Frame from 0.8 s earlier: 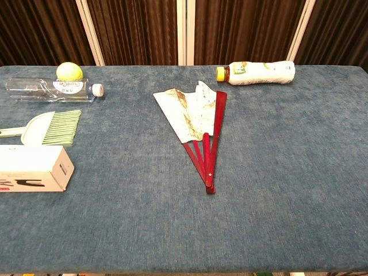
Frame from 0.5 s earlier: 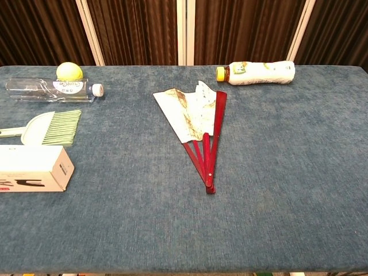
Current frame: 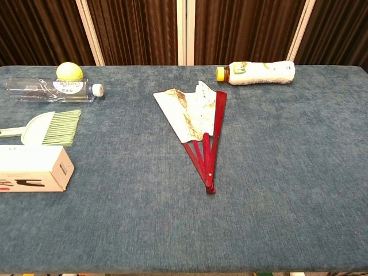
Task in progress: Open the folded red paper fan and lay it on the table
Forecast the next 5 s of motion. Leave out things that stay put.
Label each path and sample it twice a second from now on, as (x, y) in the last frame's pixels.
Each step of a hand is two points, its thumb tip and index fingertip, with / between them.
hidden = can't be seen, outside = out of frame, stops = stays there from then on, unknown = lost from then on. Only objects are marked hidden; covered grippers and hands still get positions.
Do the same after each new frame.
red paper folding fan: (197, 123) (197, 123) (197, 123) (196, 123) (187, 122) (192, 97) (193, 66) (168, 38) (159, 36) (161, 37) (178, 39)
left robot hand: outside outside outside outside outside outside (90, 91)/(98, 64) (142, 80)/(137, 66) (154, 66)/(138, 58) (146, 58)/(125, 52) (108, 58)/(92, 48)
right robot hand: outside (279, 123)/(258, 89) (233, 129)/(219, 104) (221, 134)/(207, 114) (210, 126)/(201, 119) (207, 91)/(201, 86) (204, 57)/(197, 50) (184, 26)/(188, 12) (170, 20)/(179, 6) (173, 13)/(187, 2) (214, 1)/(229, 0)

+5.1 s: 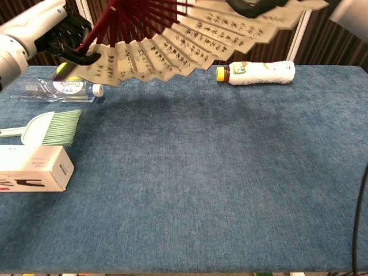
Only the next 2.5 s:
red paper folding fan: (178, 38) (191, 46) (202, 82) (204, 117) (202, 129) (202, 129)
left robot hand: (100, 55)/(86, 44) (99, 63)/(86, 54) (113, 97)/(114, 84) (125, 129)/(151, 68) (112, 126)/(140, 69) (91, 109)/(111, 62)
right robot hand: (228, 1)/(244, 0) (266, 30)/(260, 17) (276, 78)/(252, 63) (295, 136)/(254, 75) (326, 136)/(286, 73) (356, 119)/(324, 48)

